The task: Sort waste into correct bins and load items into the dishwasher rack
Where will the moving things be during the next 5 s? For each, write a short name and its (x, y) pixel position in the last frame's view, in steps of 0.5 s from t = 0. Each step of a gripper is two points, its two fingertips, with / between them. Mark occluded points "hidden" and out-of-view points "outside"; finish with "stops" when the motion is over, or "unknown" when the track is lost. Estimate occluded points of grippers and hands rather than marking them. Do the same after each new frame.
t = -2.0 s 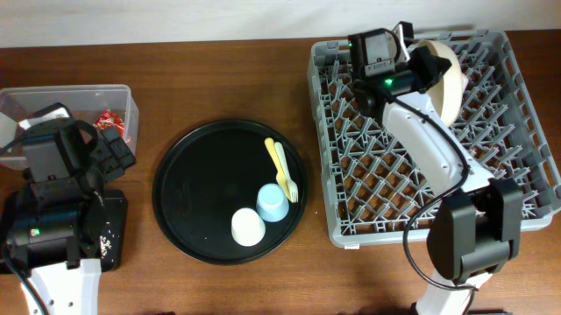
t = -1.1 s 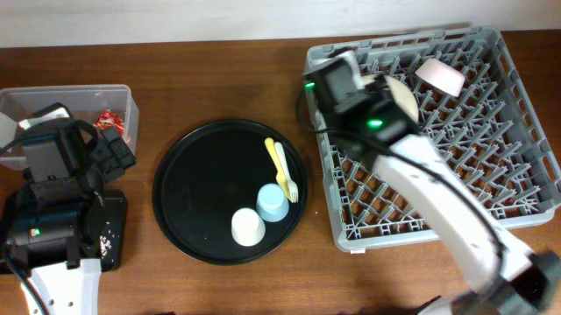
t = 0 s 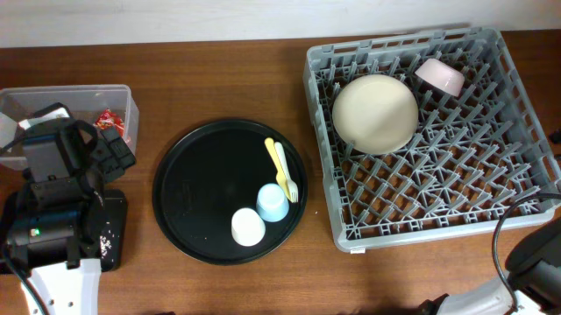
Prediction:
light blue cup: (273, 203) (273, 203) (273, 203) (273, 203) (273, 203) (273, 203) (273, 203) (273, 202) (299, 180) (328, 156) (336, 160)
robot's right gripper: (559, 140)/outside (557, 166)/outside (552, 164)/outside (374, 137)/(404, 137) (269, 190)/(301, 170) (255, 198)/(287, 178) (259, 208)/(290, 189) (262, 206)/(286, 191) (260, 196)/(282, 183) (324, 144)/(350, 138) (344, 147)/(369, 145)

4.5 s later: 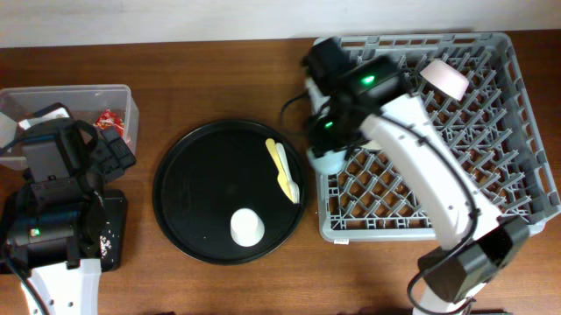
light blue cup: (327, 156) (335, 159) (344, 163) stops
white cup: (247, 227) (247, 227) (247, 227) (247, 227) (247, 227) (247, 227) (247, 227) (248, 227) (251, 226) (268, 218) (339, 181)
robot's right gripper: (315, 149)/(341, 141) (345, 146)/(370, 143) (338, 156)/(368, 153) (319, 139)/(362, 129) (236, 228)/(268, 197) (224, 225)/(257, 198) (226, 228)/(259, 204) (233, 230)/(261, 210) (238, 232)/(263, 213) (233, 223)/(257, 205) (325, 148)/(357, 142)

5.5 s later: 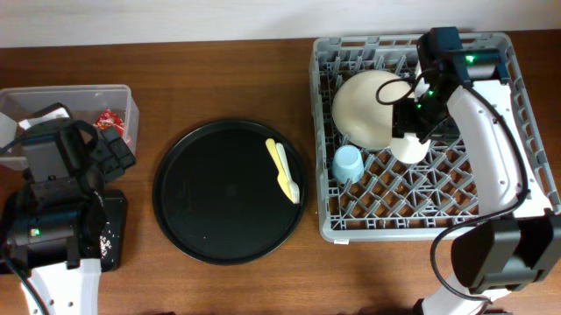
white cup: (409, 144) (400, 154) (390, 164) stops
robot's right gripper: (398, 134)/(429, 136) (389, 146)/(418, 148) (378, 144)/(421, 146) (291, 152)/(333, 133) (263, 181)/(293, 164) (264, 187)/(291, 172) (261, 189)/(288, 173) (270, 191)/(292, 178) (258, 186)/(283, 172) (263, 190)/(282, 179) (271, 189)/(281, 183)

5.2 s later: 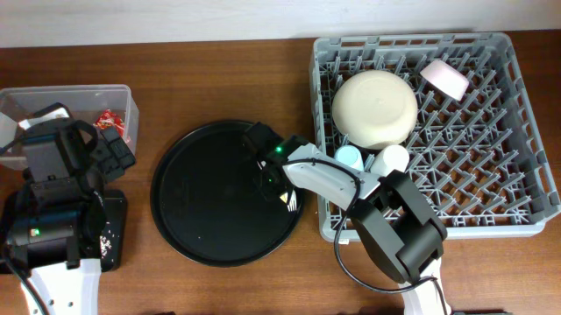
yellow plastic knife: (273, 173) hidden hidden hidden (255, 208) (255, 208) (254, 208) (254, 208) (251, 208) (250, 207) (243, 213)
robot's right gripper: (273, 189)/(281, 184) (262, 180)/(271, 174) (257, 161)/(263, 158) (256, 223)/(268, 217) (258, 236)/(275, 231) (265, 231)/(274, 229) (268, 230)/(274, 229) (268, 228)/(269, 228) (264, 227)/(270, 225) (261, 228)/(269, 226) (264, 229)/(265, 228)

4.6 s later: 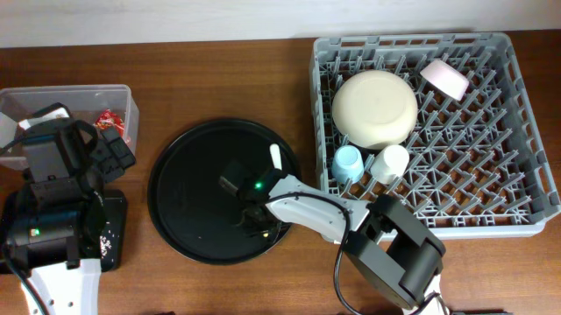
yellow plastic knife: (251, 207) (241, 214) (239, 214) (239, 214) (239, 214) (241, 213) (247, 211) (242, 213) (240, 214) (265, 180) (347, 145)
robot's right gripper: (254, 229)/(271, 225) (264, 229)/(265, 229) (244, 216)/(276, 206) (217, 228)/(248, 212) (219, 247)/(248, 230) (237, 241)/(265, 228) (248, 235)/(275, 224) (248, 243)/(265, 234) (257, 238)/(264, 234) (259, 226)/(266, 223) (375, 154)/(384, 154)

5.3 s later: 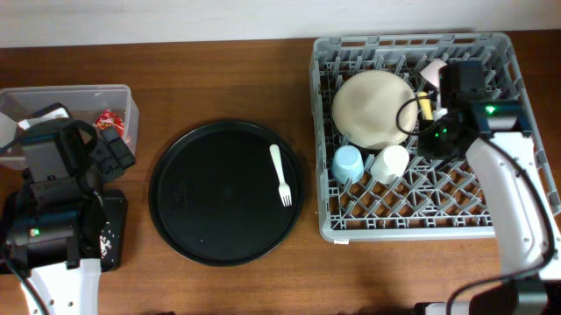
yellow plastic knife: (430, 127) (437, 125) (416, 128) stops
white plastic fork: (280, 175) (280, 175) (280, 175) (280, 175) (280, 175) (280, 175) (280, 173) (380, 133) (425, 121) (422, 132) (421, 138)
robot's right gripper: (433, 146)/(442, 147) (433, 162)/(442, 163) (358, 130)/(399, 123) (272, 183)/(297, 173) (272, 190)/(294, 183) (278, 194)/(291, 190) (280, 191)/(289, 189) (347, 141)/(358, 139) (448, 122)/(460, 123) (430, 138)/(440, 136) (420, 137)/(453, 135)

